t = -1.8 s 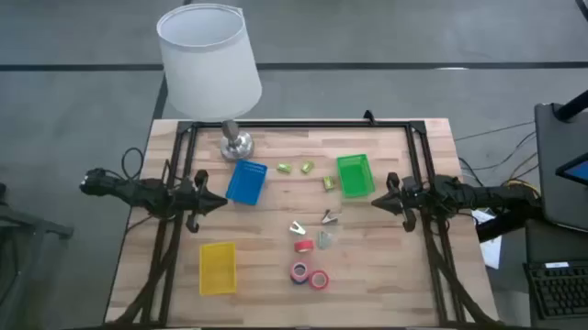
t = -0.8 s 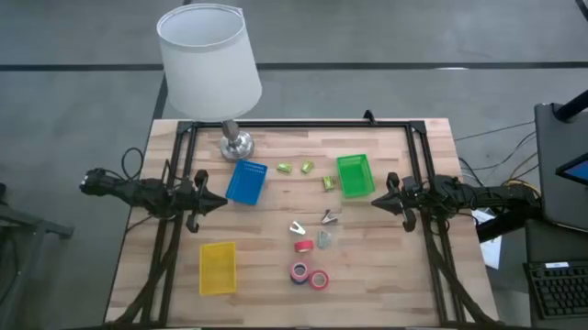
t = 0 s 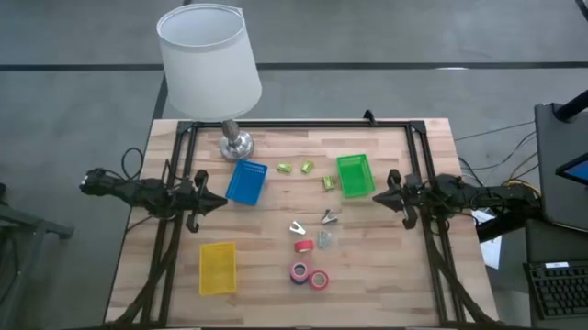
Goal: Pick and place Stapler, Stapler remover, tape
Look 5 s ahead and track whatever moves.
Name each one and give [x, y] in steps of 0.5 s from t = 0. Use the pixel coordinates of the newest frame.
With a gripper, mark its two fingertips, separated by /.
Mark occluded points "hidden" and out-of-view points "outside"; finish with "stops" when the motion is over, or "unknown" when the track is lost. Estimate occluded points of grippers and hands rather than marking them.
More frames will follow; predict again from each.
robot's right gripper: [372, 198]/[372, 198] [380, 167]/[380, 167] [361, 162]/[361, 162] [321, 158]/[326, 154] [304, 163]/[316, 151] [302, 170]/[311, 155] [304, 173]/[311, 158] [303, 174]/[311, 159] [305, 171]/[310, 162] [308, 170]/[313, 161] [323, 163]/[327, 152]

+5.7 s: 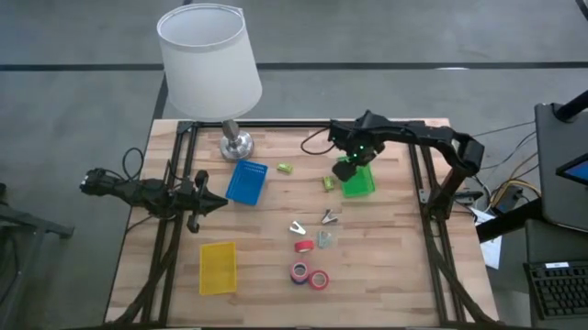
robot's right gripper: [349, 175]/[358, 167] [343, 168]/[353, 165] [345, 171]/[356, 169] [342, 172]/[353, 169] [340, 174]/[356, 168] [315, 162]/[328, 155] [319, 190]/[320, 174] [323, 194]/[320, 177] [329, 192]/[326, 175] [331, 186]/[328, 169] [331, 188]/[329, 174]

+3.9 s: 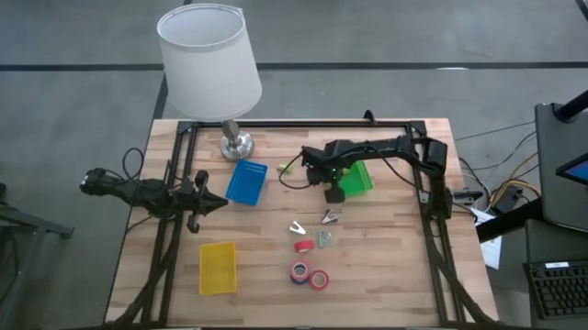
small green stapler: [328, 183] [328, 183] [329, 182] hidden hidden [353, 171] [351, 173] stops
robot's right gripper: [329, 194]/[326, 177] [330, 186]/[327, 169] [332, 188]/[329, 173] [322, 181]/[322, 171] [331, 178]/[338, 170] [346, 179]/[356, 175] [345, 180]/[356, 176] [344, 180]/[355, 177] [343, 181]/[358, 176] [327, 166]/[340, 159] [297, 161]/[305, 151]

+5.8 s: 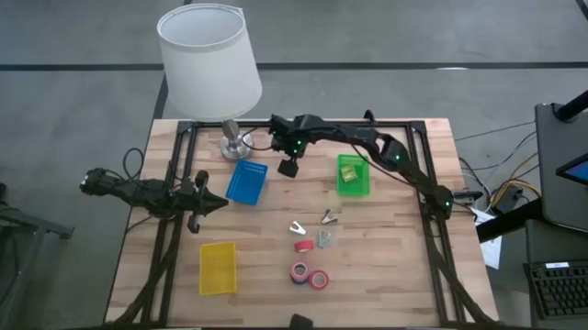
robot's right gripper: [286, 168]/[291, 155] [288, 176]/[293, 165] [284, 176]/[290, 166] [285, 174]/[291, 165] [286, 175]/[292, 168] [293, 176]/[293, 176] [280, 170]/[282, 169] [277, 175]/[292, 169] [275, 174]/[293, 169] [278, 167]/[294, 166] [284, 170]/[290, 169]

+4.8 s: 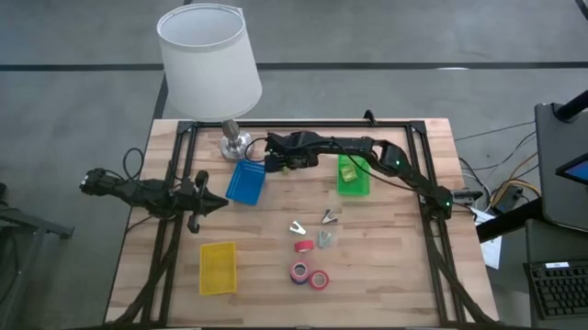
small green stapler: [285, 168] hidden hidden hidden hidden [348, 184] hidden [348, 184] stops
robot's left gripper: [228, 203]/[228, 205] [228, 203]/[228, 205] [228, 203]/[228, 205] [228, 203]/[228, 205] [228, 203]/[228, 205] [228, 203]/[228, 205] [228, 201]/[228, 203] [199, 174]/[198, 175] [229, 174]/[228, 175] [274, 194]/[279, 203] [304, 215]/[310, 227]
robot's right gripper: [281, 168]/[292, 167] [290, 175]/[294, 173] [317, 170]/[319, 165] [348, 181]/[348, 175] [355, 188]/[355, 183] [353, 191]/[353, 185] [345, 185]/[346, 174] [322, 171]/[327, 163] [320, 184]/[324, 176] [331, 200]/[330, 191] [363, 171]/[362, 163]

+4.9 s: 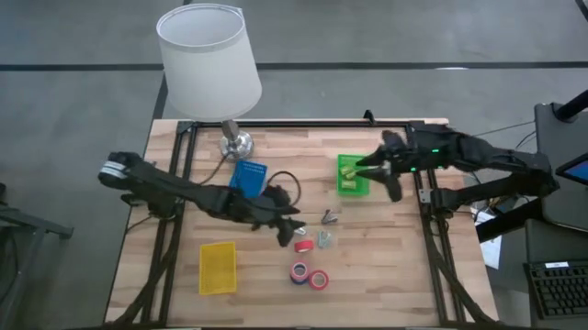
red tape roll: [304, 246] [304, 246] hidden hidden hidden [268, 237] [261, 241] [253, 246] [247, 249] hidden hidden
robot's left gripper: [300, 211]/[306, 223] [304, 227]/[309, 240] [301, 238]/[306, 251] [301, 235]/[305, 248] [301, 230]/[304, 235] [258, 227]/[261, 233] [248, 235]/[252, 240] [243, 239]/[250, 252] [241, 246]/[245, 258] [246, 244]/[248, 249] [212, 243]/[214, 249]
robot's right gripper: [356, 174]/[355, 166] [378, 170]/[377, 163] [375, 171]/[374, 165] [375, 170]/[375, 166] [373, 169]/[372, 164] [354, 163]/[354, 160] [346, 165]/[346, 162] stops

